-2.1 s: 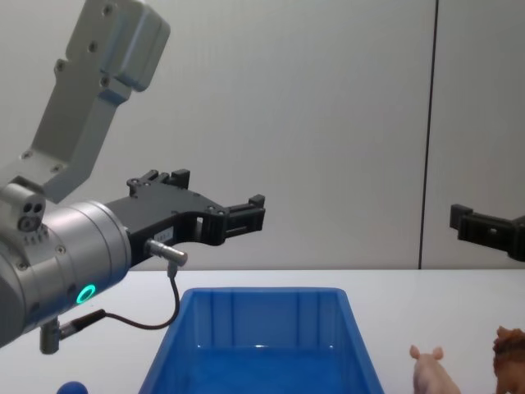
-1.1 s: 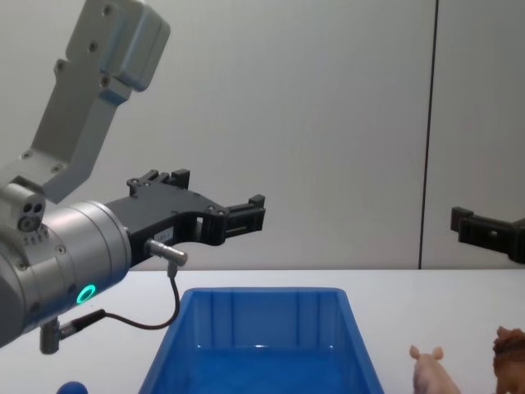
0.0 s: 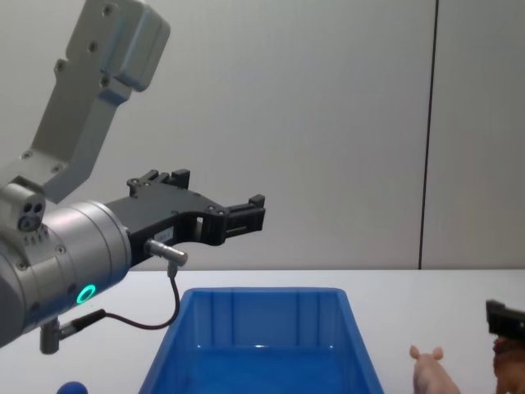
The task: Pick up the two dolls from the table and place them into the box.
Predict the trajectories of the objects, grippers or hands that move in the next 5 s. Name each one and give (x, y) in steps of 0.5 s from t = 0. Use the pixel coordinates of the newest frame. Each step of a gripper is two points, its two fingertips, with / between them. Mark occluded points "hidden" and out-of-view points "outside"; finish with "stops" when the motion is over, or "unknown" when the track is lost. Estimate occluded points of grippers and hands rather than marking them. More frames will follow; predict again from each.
brown toy lion: (515, 369) (515, 369) (515, 369) (506, 351) (450, 351) (363, 364) (277, 377) (244, 380) (229, 381) stops
right gripper: (493, 314)/(523, 309) (496, 350)/(523, 345) (500, 387)/(523, 380) (499, 372)/(523, 365) (456, 347)/(487, 340) (384, 315)/(423, 307) (313, 283)/(359, 274) (321, 287)/(382, 276) (355, 304)/(431, 291) (402, 334)/(483, 322) (409, 374)/(489, 362)

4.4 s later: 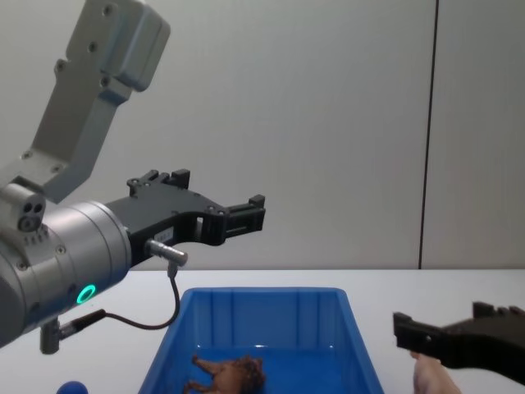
pink toy pig: (436, 381) (436, 381) (436, 381) (431, 360) (404, 335) (346, 319) (306, 350) (301, 363) stops
left gripper: (182, 178)/(258, 209) (182, 178)/(258, 209) (182, 178)/(258, 209) (182, 178)/(258, 209) (182, 178)/(258, 209) (182, 178)/(258, 209) (182, 178)/(258, 209) (182, 178)/(258, 209) (182, 178)/(258, 209) (160, 202)/(237, 231) (125, 236)/(204, 265)
right gripper: (400, 326)/(482, 314) (408, 366)/(487, 354) (413, 390)/(472, 385) (415, 379)/(460, 374) (396, 341)/(439, 332) (346, 282)/(391, 272) (299, 270)/(361, 260) (326, 287)/(399, 277) (371, 298)/(449, 291) (389, 302)/(468, 296) (398, 304)/(478, 298)

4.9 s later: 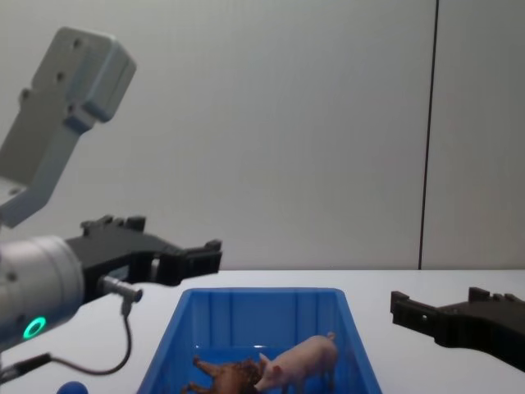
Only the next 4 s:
rounded blue toy: (73, 392) (73, 392) (73, 392) hidden (73, 392) (70, 392) (82, 388) (110, 339) (159, 277)
left gripper: (137, 225)/(215, 254) (79, 281)/(161, 308) (24, 334)/(110, 360) (17, 355)/(102, 379) (32, 367)/(104, 388) (46, 389)/(85, 392) (63, 383)/(91, 389) (91, 328)/(116, 336) (141, 265)/(163, 271)

